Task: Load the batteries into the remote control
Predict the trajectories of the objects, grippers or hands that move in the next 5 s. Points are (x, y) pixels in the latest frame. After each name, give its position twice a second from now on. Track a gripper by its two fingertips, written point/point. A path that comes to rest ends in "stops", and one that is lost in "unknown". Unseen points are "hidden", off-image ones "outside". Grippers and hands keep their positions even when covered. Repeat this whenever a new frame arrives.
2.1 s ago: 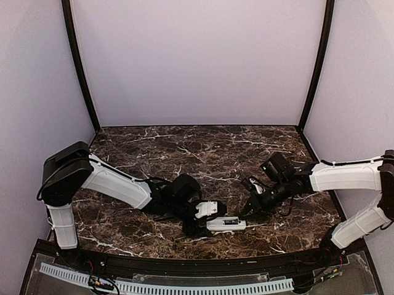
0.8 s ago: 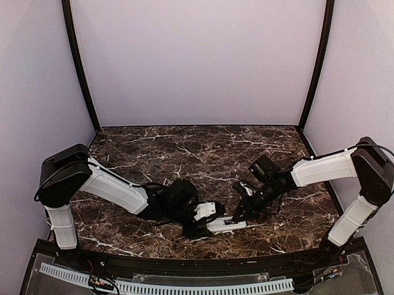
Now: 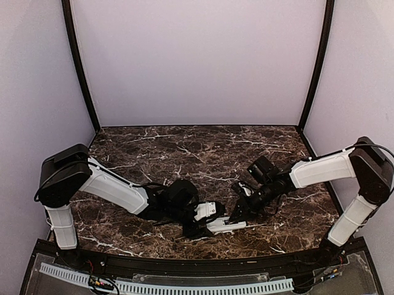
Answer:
robot's right gripper: (231, 220)/(234, 221) (233, 218)/(238, 219) (229, 220)/(234, 221) (230, 220)/(236, 221) (234, 215)/(240, 216) (237, 217)/(241, 217) (237, 219)/(238, 220) (237, 222)/(237, 222) (234, 223)/(237, 222) (229, 217)/(235, 216) (234, 223)/(234, 223)

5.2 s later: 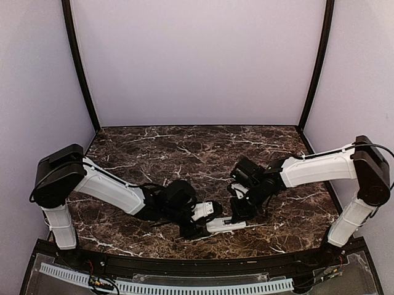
robot's left gripper: (207, 220)/(209, 236) (202, 215)/(205, 230) (167, 165)/(184, 174) (145, 170)/(165, 173) (145, 169)/(165, 173) (147, 169)/(166, 173) (146, 167)/(165, 172) (145, 166)/(165, 171) (144, 164)/(164, 169) (136, 144)/(153, 154) (174, 166)/(171, 197)
robot's right gripper: (233, 221)/(233, 221) (232, 215)/(232, 215) (216, 201)/(224, 200) (183, 204)/(187, 194) (183, 206)/(185, 197) (187, 205)/(188, 200) (187, 205)/(188, 202) (184, 204)/(184, 203) (185, 205)/(185, 205) (189, 195)/(189, 195) (193, 192)/(193, 192)

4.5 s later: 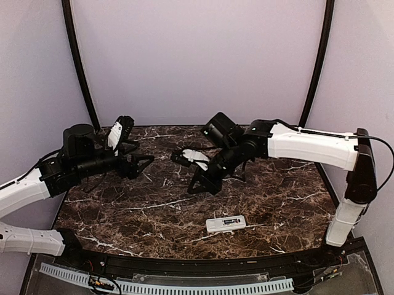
gray battery cover: hidden (194, 193) (194, 194) (193, 189) (192, 186) (188, 178) (188, 175) (192, 162) (206, 121) (201, 116) (205, 119)
robot's left gripper: (140, 145)/(154, 159) (181, 167)/(177, 196) (187, 179)/(184, 199) (189, 182)/(188, 194) (189, 190)/(189, 191) (186, 185)/(186, 186) (186, 180)/(186, 180) (187, 173)/(187, 183) (185, 141)/(186, 157) (200, 123)/(199, 129) (201, 126)/(201, 126)
robot's right gripper: (189, 193)/(189, 193) (193, 194)/(193, 194) (192, 193)/(192, 193) (191, 188)/(191, 188) (192, 185)/(191, 179) (201, 181)/(203, 170) (189, 176)/(190, 172) (188, 174)/(188, 174) (213, 113)/(213, 113) (205, 113)/(205, 113) (207, 122)/(208, 118)

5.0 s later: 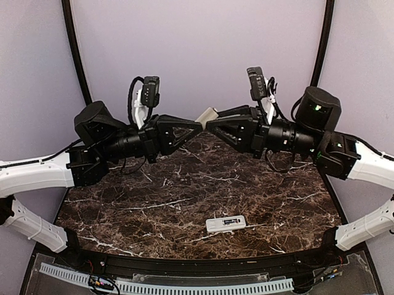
gray battery cover: (206, 119) (209, 144) hidden hidden hidden hidden (228, 204) (230, 215) (227, 207) (223, 203) (225, 199)
robot's left gripper: (201, 126)/(201, 126) (203, 148)/(203, 148) (208, 168)/(208, 168) (210, 169)/(210, 169) (210, 168)/(211, 168) (193, 152)/(203, 160) (169, 178)/(182, 187) (176, 184)/(188, 193) (194, 199)/(198, 218) (218, 200)/(219, 210) (221, 204)/(221, 205)
robot's right gripper: (207, 125)/(209, 118) (239, 153)/(239, 125) (217, 174)/(212, 150) (215, 170)/(212, 157) (214, 169)/(212, 161) (224, 177)/(223, 171) (234, 209)/(234, 209) (232, 216)/(232, 215) (231, 208)/(231, 208) (228, 204)/(228, 204) (230, 204)/(228, 197)

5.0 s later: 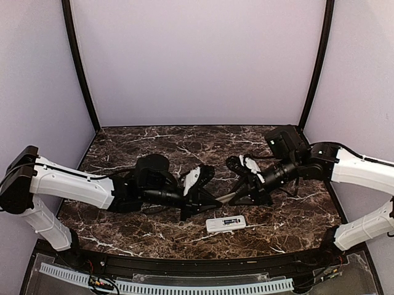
gray battery cover: (225, 199) (226, 189) (230, 176) hidden hidden hidden (235, 202) (231, 218) (231, 220) stops
robot's left gripper: (221, 204)/(221, 205) (225, 194)/(225, 194) (227, 187)/(227, 187) (227, 192)/(227, 192) (227, 193)/(227, 193) (226, 194)/(227, 194) (205, 186)/(214, 187) (177, 193)/(190, 195) (175, 193)/(188, 196) stops
robot's right gripper: (230, 204)/(228, 197) (244, 197)/(242, 170) (245, 200)/(241, 174) (232, 198)/(228, 180) (231, 193)/(229, 181) (231, 193)/(230, 186) (237, 205)/(235, 199) (230, 220)/(228, 215) (232, 223)/(231, 218) stops

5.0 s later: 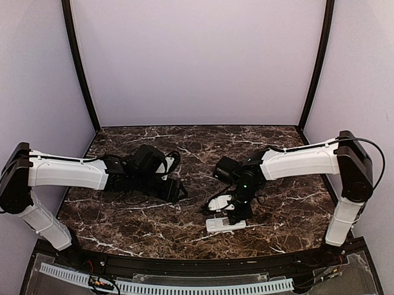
gray battery cover: (230, 221) (230, 221) (229, 221) (230, 227) (232, 234) stops
robot's left gripper: (174, 191)/(187, 195) (174, 191)/(187, 195) (174, 191)/(186, 195) (173, 191)/(186, 195) (173, 191)/(186, 195) (195, 207)/(203, 221) (221, 238)/(225, 252) (225, 233)/(231, 246) (226, 233)/(231, 244) (227, 231)/(233, 241) (230, 230)/(235, 239)
robot's right gripper: (232, 224)/(230, 219) (231, 224)/(230, 220) (231, 225)/(230, 219) (230, 226)/(228, 220) (220, 219)/(219, 211) (238, 213)/(244, 211) (238, 228)/(244, 227) (236, 229)/(242, 229) (238, 228)/(242, 228) stops

